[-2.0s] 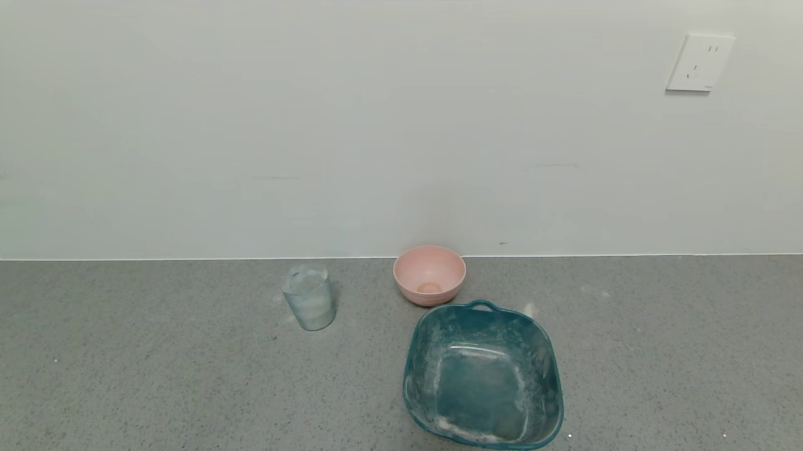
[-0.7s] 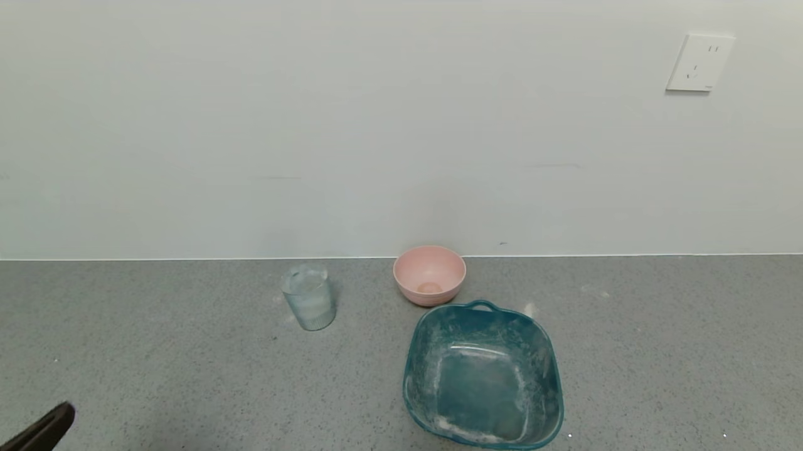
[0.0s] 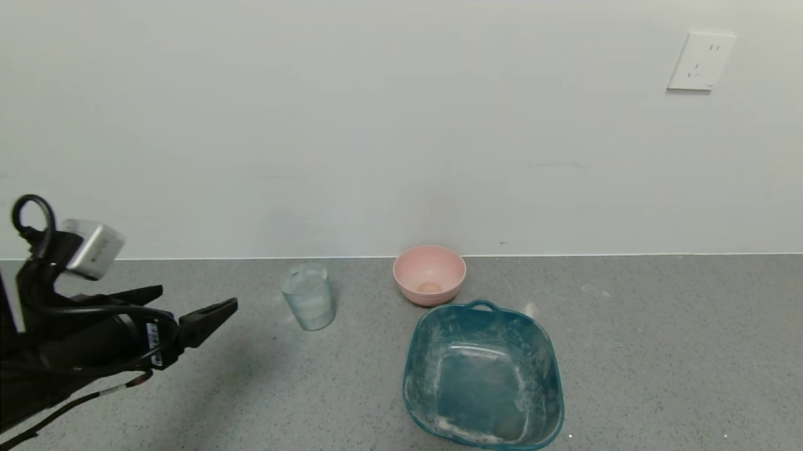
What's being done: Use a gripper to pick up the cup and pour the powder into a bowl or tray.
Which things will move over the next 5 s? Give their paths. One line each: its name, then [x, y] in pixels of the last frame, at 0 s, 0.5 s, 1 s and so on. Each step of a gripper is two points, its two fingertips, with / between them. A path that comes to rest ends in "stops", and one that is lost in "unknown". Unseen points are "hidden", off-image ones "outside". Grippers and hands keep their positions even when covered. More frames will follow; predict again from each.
robot's left gripper: [162, 291]/[233, 302] [223, 323]/[280, 334] [254, 329]/[306, 342] [271, 331]/[320, 341] [278, 326]/[328, 332] [278, 324]/[329, 328] [281, 318]/[332, 321] [285, 312]/[335, 313] [289, 309]/[337, 311] [287, 308]/[336, 309] [284, 304]/[333, 303]

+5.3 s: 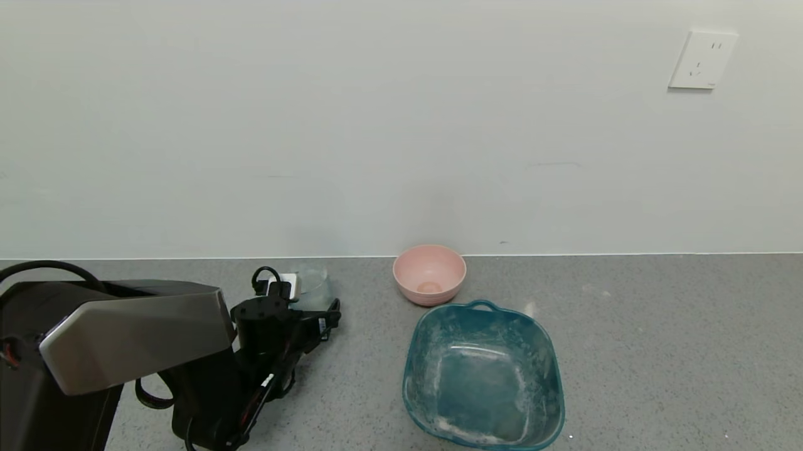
clear glass cup: [309, 297] [309, 297] [309, 297] [309, 297] [309, 295] [309, 292] [309, 269] [309, 246] [322, 232] [347, 228] [367, 226]
robot's left gripper: [284, 302]/[334, 301] [288, 302]/[337, 300] [288, 300]/[337, 298] [294, 299]/[330, 297] [293, 299]/[330, 298] [291, 296]/[328, 295] [282, 280]/[322, 280] [281, 256]/[323, 261] [291, 231]/[332, 244] [318, 221]/[355, 239] [338, 218]/[371, 241]

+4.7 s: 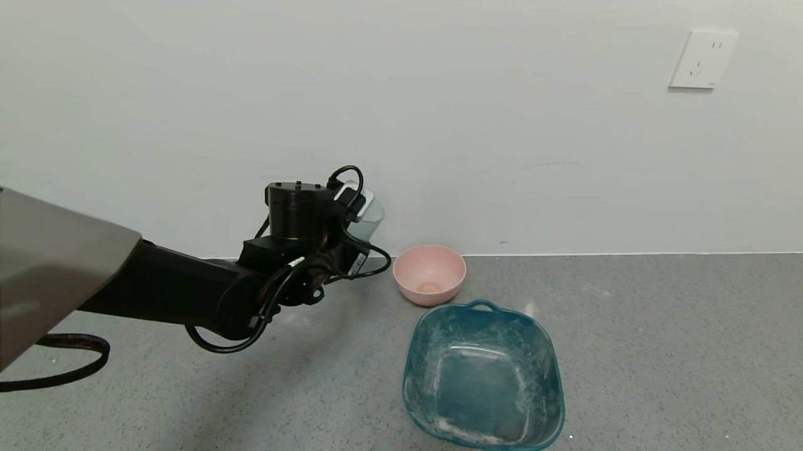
clear glass cup: [356, 228] [372, 226] [378, 231] [382, 232] [383, 233] [383, 234] [382, 236] [381, 238] [384, 237] [389, 236] [392, 237]
robot's left gripper: [326, 221]/[362, 241] [344, 216]/[376, 241] [351, 218]/[377, 246] [354, 220]/[377, 250] [359, 218]/[377, 251] [361, 219]/[374, 252] [368, 221]/[377, 255] [370, 220]/[376, 254] [376, 216]/[379, 251] [381, 218]/[381, 253] [386, 218]/[382, 253]

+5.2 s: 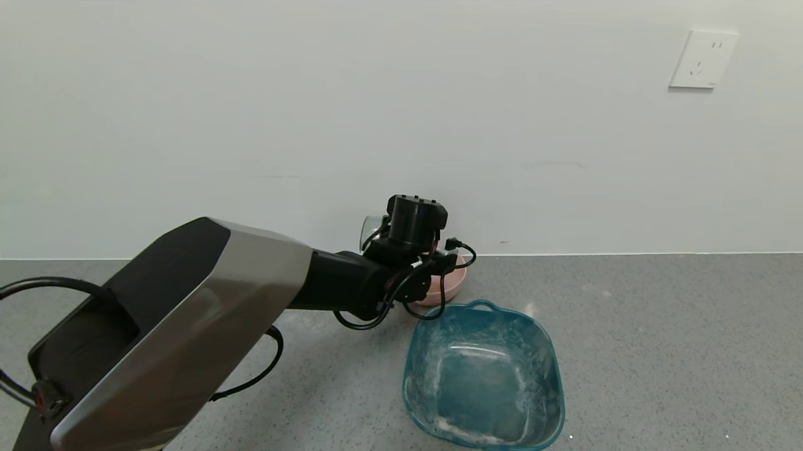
robot's left gripper: [388, 216]/[382, 251] [388, 216]/[381, 251] [390, 216]/[381, 251] [392, 216]/[382, 251] [391, 216]/[381, 251] [392, 216]/[381, 251] [392, 217]/[381, 252] [392, 216]/[383, 251] [389, 213]/[381, 249] [381, 221]/[381, 257] [377, 232]/[387, 266]

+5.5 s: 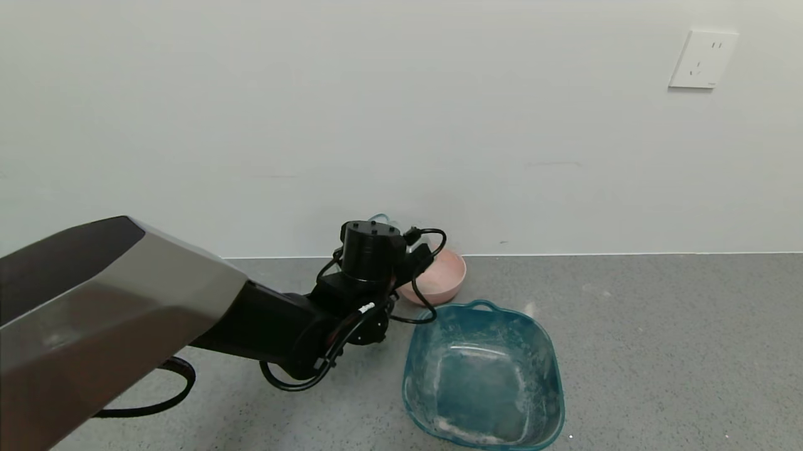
clear glass cup: [384, 243] [363, 247] [339, 251] [318, 266] [322, 288] [329, 304] [329, 307] stops
robot's left gripper: [355, 238]/[376, 270] [333, 250]/[367, 272] [312, 258]/[352, 270] [299, 275]/[339, 281] [303, 295]/[341, 301] [311, 306]/[347, 311] [312, 307]/[348, 312] [312, 309]/[348, 313] [312, 311]/[348, 315] [309, 312]/[353, 317] [301, 314]/[350, 321]

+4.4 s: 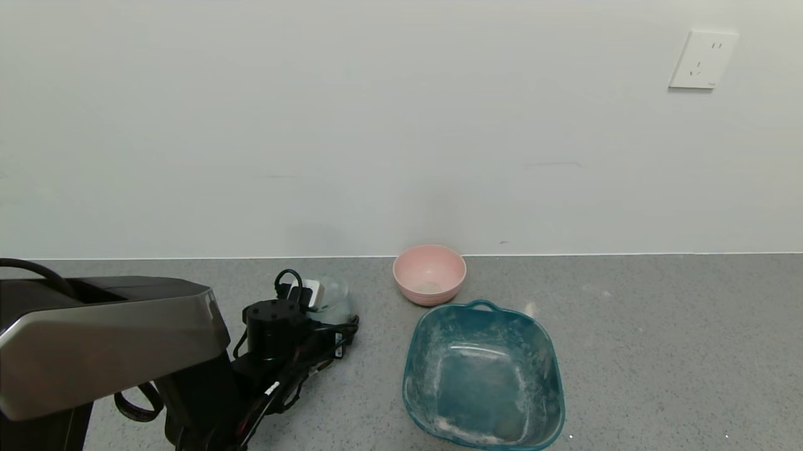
robot's left gripper: [309, 312]/[352, 317] [304, 313]/[352, 320] [281, 309]/[335, 318] [213, 295]/[284, 303] [98, 320]/[192, 330] outside/[71, 370] outside outside outside outside outside

